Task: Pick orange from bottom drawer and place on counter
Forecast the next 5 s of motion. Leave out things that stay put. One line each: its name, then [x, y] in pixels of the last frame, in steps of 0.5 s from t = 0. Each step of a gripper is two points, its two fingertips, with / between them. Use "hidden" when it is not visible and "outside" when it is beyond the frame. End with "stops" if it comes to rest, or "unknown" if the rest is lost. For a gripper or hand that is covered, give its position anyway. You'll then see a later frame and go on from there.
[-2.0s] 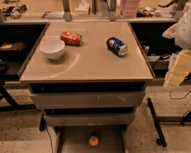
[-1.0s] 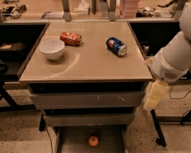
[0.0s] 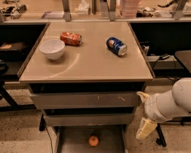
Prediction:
robot gripper: [137, 93]/[138, 138] [136, 95]/[136, 140] [127, 107]/[129, 147] [119, 117]/[122, 152] [114, 123]/[118, 152] [114, 124]/[118, 152] [114, 126]/[117, 152] [114, 129]/[117, 152] [114, 129]/[116, 152] [114, 129]/[114, 152] [107, 130]/[108, 152]

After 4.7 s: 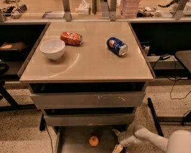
orange: [94, 141] [94, 141] [94, 141] [94, 141] [94, 141] [94, 142] [93, 144] [94, 145] [96, 147] [100, 146] [105, 141]
robot gripper: [113, 130]/[113, 152] [104, 131]/[106, 152] [99, 131]/[102, 152] [96, 131]/[99, 152] [94, 131]/[97, 152] [92, 135]/[93, 152] [91, 137]/[92, 150] [91, 139]/[92, 152] [93, 140]/[95, 152] [97, 139]/[99, 152] [101, 133]/[104, 149]

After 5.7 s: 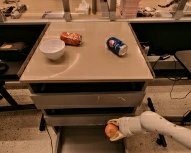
orange: [112, 131] [114, 128] [115, 130] [117, 116] [120, 94] [122, 78] [122, 68] [118, 62] [109, 59] [98, 53] [90, 45]
robot gripper: [107, 123]/[110, 140] [110, 120]/[113, 138] [111, 122]/[114, 140] [112, 107]/[115, 126] [114, 85]/[118, 105] [116, 67]/[123, 90] [115, 56]/[123, 81] [110, 50]/[119, 74] [102, 47]/[111, 71] [91, 41]/[101, 64] [84, 34]/[93, 55]

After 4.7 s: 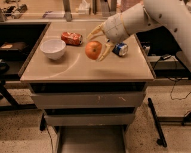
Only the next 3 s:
orange: [94, 50] [89, 43] [90, 44] [96, 50] [96, 52] [96, 51] [95, 47]
robot gripper: [87, 39]/[97, 61] [83, 32]/[91, 52] [85, 34]/[92, 52] [90, 40]/[97, 58] [91, 43]/[97, 60] [91, 41]/[97, 59] [90, 38]/[94, 55]

